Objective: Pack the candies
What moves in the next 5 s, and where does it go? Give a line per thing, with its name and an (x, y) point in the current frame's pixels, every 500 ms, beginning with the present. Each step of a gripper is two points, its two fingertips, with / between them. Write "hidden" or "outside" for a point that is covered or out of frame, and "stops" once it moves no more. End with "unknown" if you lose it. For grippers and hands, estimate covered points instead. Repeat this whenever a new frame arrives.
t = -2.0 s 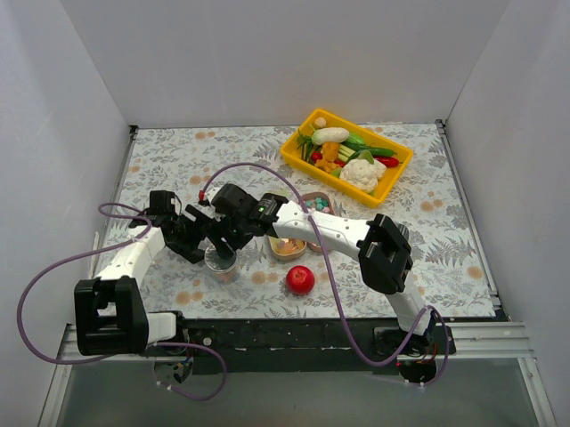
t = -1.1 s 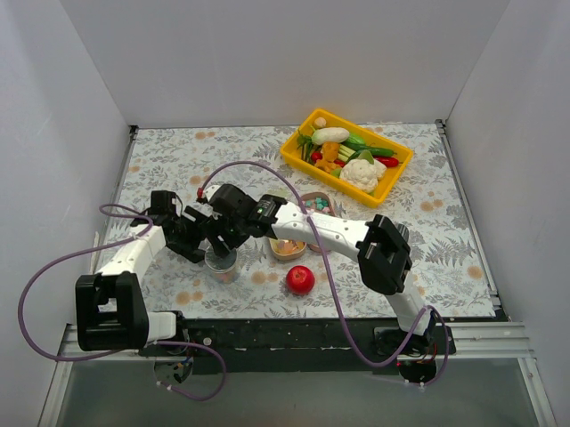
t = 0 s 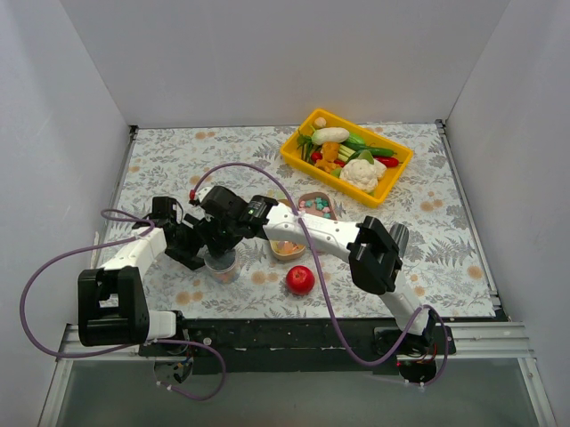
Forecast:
clear candy jar with silver lid: (222, 264) (222, 264) (222, 264) (221, 262) (223, 255) (226, 252) (228, 247) (228, 245) stops
robot's left gripper: (209, 261)/(220, 238) (208, 261)/(219, 239) (205, 261)/(216, 238) (185, 262)/(195, 237) (209, 272)/(210, 244) (219, 269)/(216, 240) (214, 255)/(213, 224) (216, 258)/(217, 229) (225, 263)/(231, 234) (229, 256)/(232, 237) (229, 258)/(233, 235)
robot's right gripper: (212, 254)/(226, 241) (216, 252)/(231, 239) (215, 253)/(228, 242) (217, 250)/(231, 241) (220, 243)/(234, 234) (222, 241)/(236, 232) (224, 236)/(238, 227) (224, 235)/(238, 226) (225, 233)/(239, 225) (225, 233)/(240, 224) (226, 231)/(242, 221)

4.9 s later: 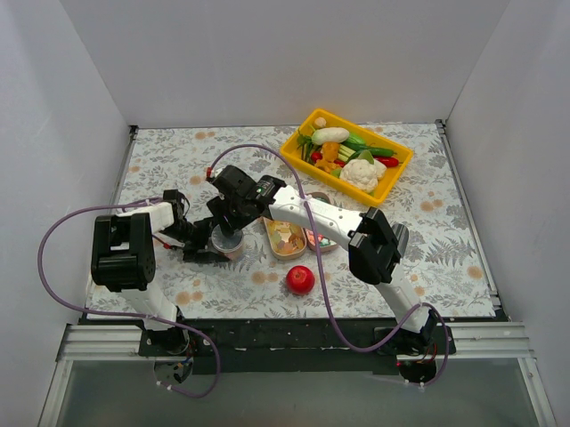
robot's right gripper: (226, 232)/(242, 221) (226, 230)/(243, 219) (227, 228)/(244, 217) (224, 225)/(240, 214) (224, 226)/(239, 215) (221, 228)/(237, 218) (225, 222)/(238, 212) (224, 223)/(227, 220) (221, 217)/(224, 214) (220, 222)/(221, 221) (217, 232)/(218, 229)

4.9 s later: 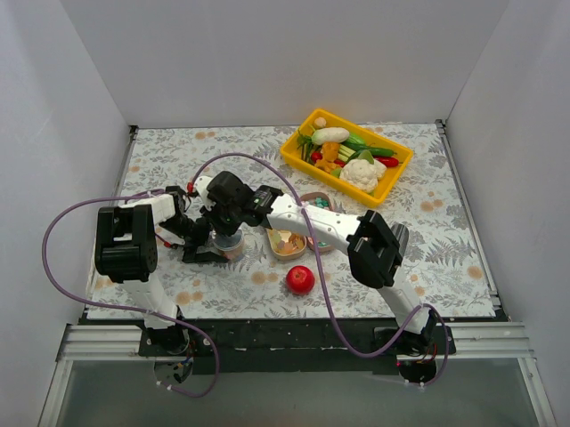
robot's right gripper: (217, 231)/(218, 229) (214, 234)/(216, 230) (214, 234)/(216, 231) (216, 228)/(222, 221) (250, 224)/(258, 218) (247, 218)/(259, 210) (236, 219)/(245, 211) (232, 226)/(239, 219) (227, 229)/(238, 219) (220, 234)/(231, 222) (217, 238)/(231, 221)

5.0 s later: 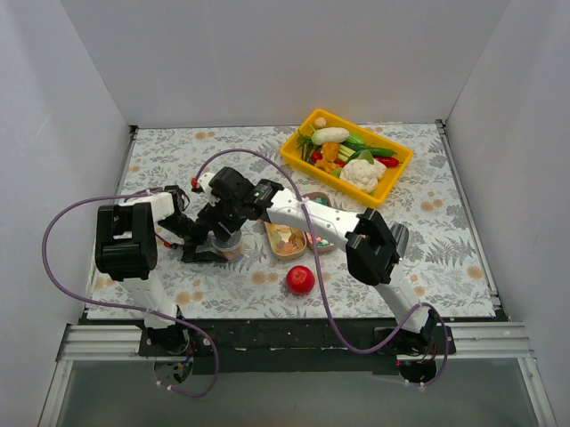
robot's right gripper: (217, 238)/(231, 221) (214, 238)/(228, 221) (224, 229)/(231, 222) (232, 228)/(236, 224) (236, 227)/(239, 224) (239, 225)/(240, 224) (238, 228)/(247, 221) (241, 226)/(244, 224) (252, 246)/(253, 245) (248, 213)/(256, 209) (239, 224)/(243, 222)

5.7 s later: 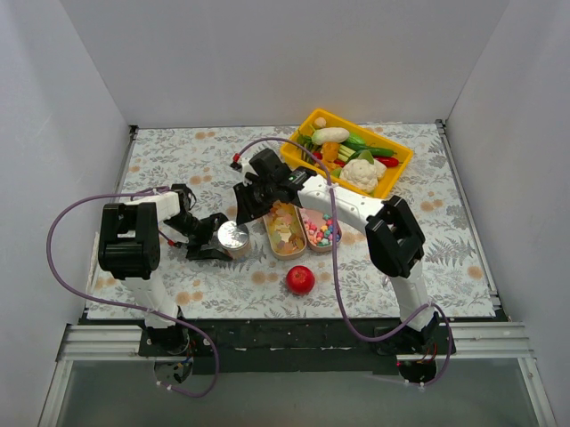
robot's right gripper: (237, 222)/(242, 219) (241, 222)/(241, 222) (246, 229)/(246, 229) (250, 239)/(251, 238) (230, 219)/(239, 212) (229, 234)/(239, 224) (235, 232)/(242, 226) (248, 249)/(253, 245) (243, 207)/(253, 201) (237, 229)/(243, 224) (242, 227)/(242, 227)

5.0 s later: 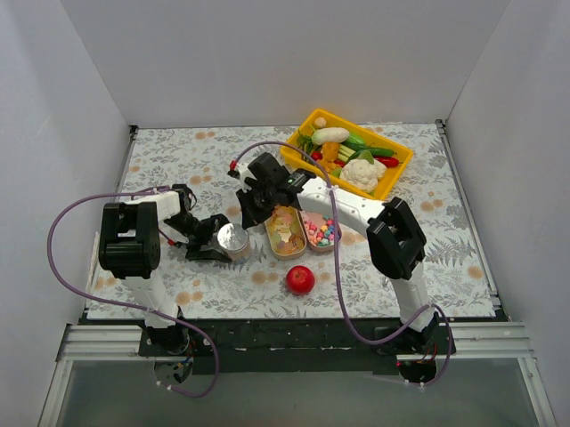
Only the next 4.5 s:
robot's left gripper: (232, 262)/(239, 238) (232, 261)/(239, 238) (232, 261)/(239, 238) (232, 261)/(239, 238) (232, 261)/(239, 238) (232, 262)/(239, 238) (232, 262)/(239, 238) (231, 262)/(239, 237) (228, 260)/(239, 234) (208, 252)/(218, 226)
robot's right gripper: (243, 227)/(243, 227) (240, 255)/(240, 255) (238, 217)/(243, 213) (231, 230)/(237, 225) (232, 225)/(239, 220) (239, 223)/(239, 223) (246, 234)/(246, 234) (243, 247)/(245, 245) (248, 226)/(270, 209) (264, 227)/(289, 213)

